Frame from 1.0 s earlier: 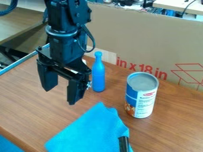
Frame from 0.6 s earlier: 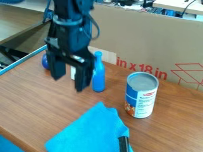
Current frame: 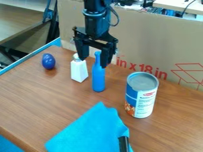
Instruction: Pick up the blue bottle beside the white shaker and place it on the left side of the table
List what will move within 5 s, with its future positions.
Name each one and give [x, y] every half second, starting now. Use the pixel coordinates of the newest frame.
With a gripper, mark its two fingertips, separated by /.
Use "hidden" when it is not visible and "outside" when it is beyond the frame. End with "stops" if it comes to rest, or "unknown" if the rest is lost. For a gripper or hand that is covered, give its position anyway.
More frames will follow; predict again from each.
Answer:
blue bottle: [98, 74] [98, 74] [98, 74] [97, 73] [79, 73] [43, 76] [6, 79] [1, 81] stops
black robot gripper: [83, 60]/[104, 68] [84, 54]/[104, 61] [88, 60]/[106, 67] [91, 62]/[100, 64] [73, 61]/[82, 63] [36, 63]/[45, 66] [0, 65]/[8, 68] outside outside outside [0, 40]/[3, 50]

